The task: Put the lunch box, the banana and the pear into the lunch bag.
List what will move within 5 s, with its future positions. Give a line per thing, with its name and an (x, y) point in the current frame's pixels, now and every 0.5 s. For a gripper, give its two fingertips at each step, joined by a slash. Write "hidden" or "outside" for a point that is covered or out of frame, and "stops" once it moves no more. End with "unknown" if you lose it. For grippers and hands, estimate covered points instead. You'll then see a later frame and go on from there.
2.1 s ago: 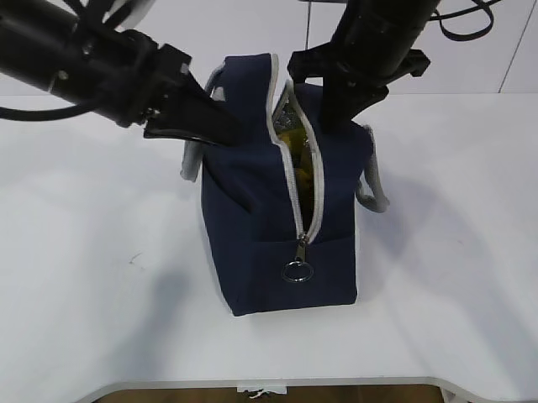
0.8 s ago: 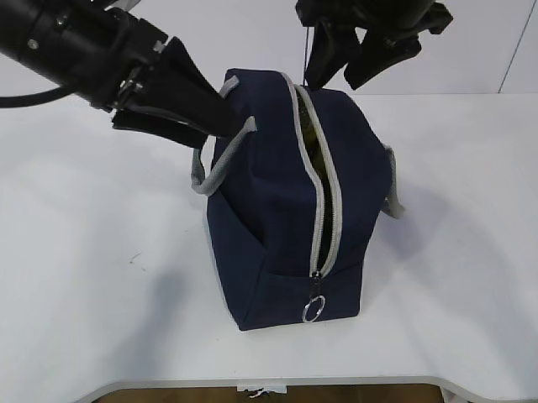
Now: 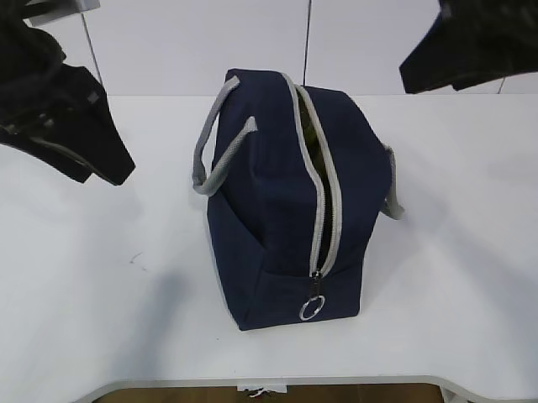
robot's right gripper: (398, 82)/(439, 79) (423, 118)/(463, 106) (440, 132)/(480, 112) (456, 201)/(479, 188) (412, 266)/(432, 246) (377, 306)/(395, 286) (313, 339)/(329, 318) (299, 336)/(331, 308) (287, 323)/(321, 298) (275, 327)/(307, 299) (285, 324)/(304, 307)

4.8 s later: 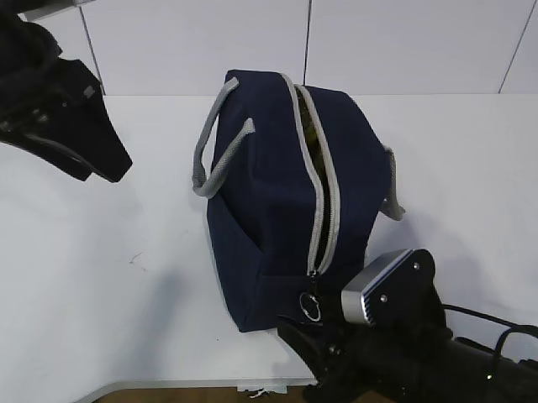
navy lunch bag: (294, 200) (294, 200) (294, 200) (294, 199) (283, 195) (272, 188) (263, 171) (254, 154) (247, 156) (240, 163) (234, 176)
robot's left gripper: (95, 169)/(124, 170) (95, 169)/(124, 170) (95, 169)/(124, 170) (95, 169)/(124, 170) (96, 169)/(124, 170) (100, 168)/(128, 168) (101, 168)/(129, 168) (108, 171)/(136, 172) (116, 175)/(143, 180) (122, 174)/(149, 179) (122, 174)/(148, 179)
robot's right gripper: (282, 325)/(306, 305) (293, 317)/(302, 309) (303, 308)/(303, 308) (306, 305)/(306, 305) (314, 284)/(314, 284) (276, 254)/(276, 254) (255, 203)/(256, 203) (241, 154)/(241, 154) (221, 100)/(221, 100) (206, 86)/(206, 86) (209, 122)/(209, 122)

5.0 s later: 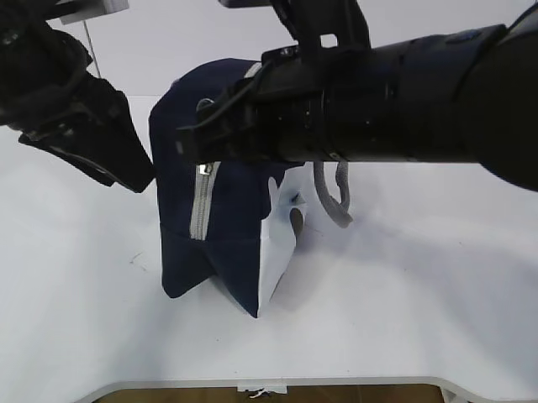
navy lunch bag: (234, 177) (234, 176) (239, 169) (239, 160) (240, 158) (240, 161) (233, 178) (229, 184) (219, 193) (215, 197) (214, 196)
robot's left gripper: (122, 174)/(148, 179) (118, 180)/(144, 186) (123, 172)/(148, 179) (136, 159)/(161, 166) (165, 152)/(189, 157) (189, 161)/(189, 161) (153, 191)/(153, 191) (151, 194)/(151, 194) (129, 193)/(129, 193) (120, 193)/(120, 194) (120, 192)/(120, 192)
robot's right gripper: (209, 122)/(209, 122) (208, 116)/(208, 116) (225, 105)/(226, 105) (218, 59)/(218, 59) (216, 50)/(216, 50) (217, 50)/(217, 50) (243, 44)/(243, 44) (296, 32)/(296, 32) (305, 59)/(305, 59) (325, 76)/(325, 76) (324, 84)/(324, 84)

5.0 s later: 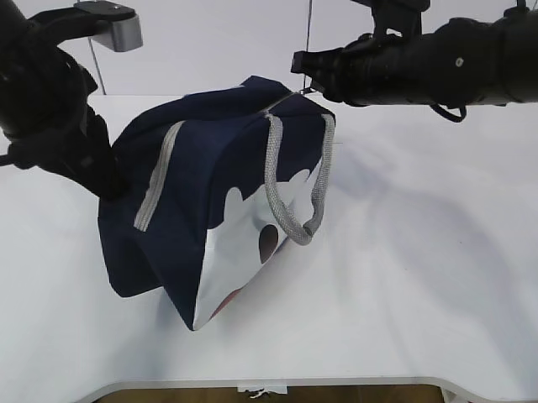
navy lunch bag: (214, 196) (210, 199) (207, 203) (206, 209) (203, 215) (201, 221) (198, 225) (194, 205) (190, 189) (188, 177) (188, 176)
robot's left gripper: (120, 192)/(120, 192) (116, 195)/(116, 195) (107, 170)/(126, 186) (109, 107)/(136, 120) (167, 98)/(195, 105) (207, 109)/(234, 111) (215, 127)/(216, 127) (211, 94)/(211, 94) (203, 73)/(203, 73) (207, 63)/(207, 63) (206, 70)/(206, 70)
robot's right gripper: (324, 84)/(324, 84) (315, 88)/(315, 88) (310, 89)/(310, 89) (296, 89)/(296, 89) (288, 91)/(288, 91) (288, 94)/(288, 94) (287, 93)/(288, 93) (292, 85)/(292, 85) (319, 89)/(319, 89) (315, 132)/(315, 132) (315, 133)/(315, 133)

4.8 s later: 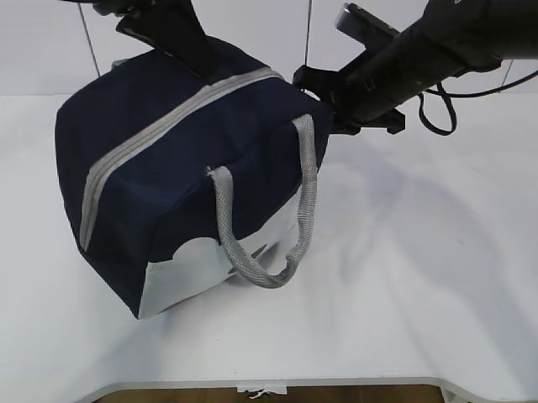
navy lunch bag: (187, 171) (188, 181) (188, 190) (178, 193) (175, 194) stops
robot's left gripper: (207, 63)/(207, 63) (216, 90)/(216, 90) (217, 99)/(217, 99) (200, 117)/(200, 117) (185, 121)/(199, 127) (141, 86)/(168, 94) outside outside outside stops
robot's right gripper: (315, 132)/(315, 132) (318, 135)/(318, 135) (307, 134)/(328, 141) (327, 134)/(357, 136) (380, 166)/(413, 160) (389, 152)/(423, 146) (444, 187)/(483, 179) (534, 178)/outside outside outside outside

